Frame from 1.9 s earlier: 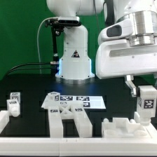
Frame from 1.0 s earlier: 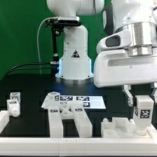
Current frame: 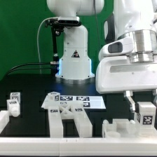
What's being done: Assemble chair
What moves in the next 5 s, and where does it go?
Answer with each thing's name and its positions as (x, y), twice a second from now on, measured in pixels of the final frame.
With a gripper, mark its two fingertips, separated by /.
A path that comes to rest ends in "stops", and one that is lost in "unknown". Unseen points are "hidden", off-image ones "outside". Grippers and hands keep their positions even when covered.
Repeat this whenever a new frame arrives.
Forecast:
gripper: (139, 111)/(153, 110) (133, 113)/outside (133, 114)/outside (139, 112)/(153, 113) (143, 112)/(152, 115) (138, 111)/(156, 113) (130, 113)/outside (137, 114)/(155, 112) (140, 114)/(153, 114) (139, 113)/(149, 117) (139, 113)/(144, 117)

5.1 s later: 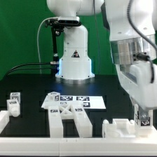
gripper: (139, 113)/(144, 118) (135, 111)/(156, 117) (130, 112)/outside (136, 114)/(156, 115) (140, 113)/(152, 116) (140, 113)/(146, 117) (135, 111)/outside (131, 114)/outside (137, 114)/(155, 115) (138, 113)/(150, 117) (139, 113)/(144, 118)

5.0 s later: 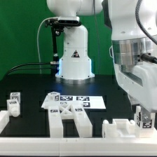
gripper: (139, 113)/(144, 118) (137, 111)/outside (134, 114)/outside (136, 115)/(156, 115) (140, 113)/(152, 116) (141, 112)/(147, 117) (143, 112)/(146, 119) (136, 110)/outside (132, 113)/outside (138, 113)/outside (141, 113)/(151, 117)

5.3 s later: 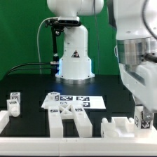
white chair leg with threaded tip: (144, 123) (141, 124) (139, 123) stops
gripper: (142, 113)/(147, 118) (143, 113)/(143, 118) (144, 109)/(144, 120) (145, 102)/(147, 113) (131, 98)/(136, 107) (113, 93)/(128, 99) (89, 91)/(110, 92) (77, 91)/(102, 89) (53, 93)/(80, 90) (39, 94)/(64, 91) (14, 99)/(38, 97)

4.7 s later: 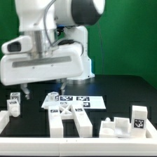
white chair leg with threaded tip: (14, 108) (14, 108) (14, 108) (14, 108) (31, 101) (45, 95) (81, 92) (87, 92) (102, 96) (102, 96) (107, 105)
gripper: (34, 97)/(59, 94) (6, 100)/(30, 98) (4, 105)/(27, 102) (5, 108)/(26, 106) (23, 103)/(32, 102) (40, 94)/(48, 92) (76, 93)/(80, 90) (77, 93)/(78, 91) (103, 97)/(100, 94) (105, 98)/(99, 95) (112, 106)/(104, 104)

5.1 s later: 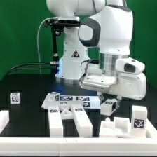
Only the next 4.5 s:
gripper: (114, 108)/(105, 106) (116, 109)/(102, 106) (121, 98)/(104, 92) (118, 98)/(117, 93) (114, 98)/(121, 93) (104, 97)/(123, 96) (103, 97)/(125, 98) (96, 101)/(118, 103) (93, 100)/(115, 103) (95, 101)/(116, 104)

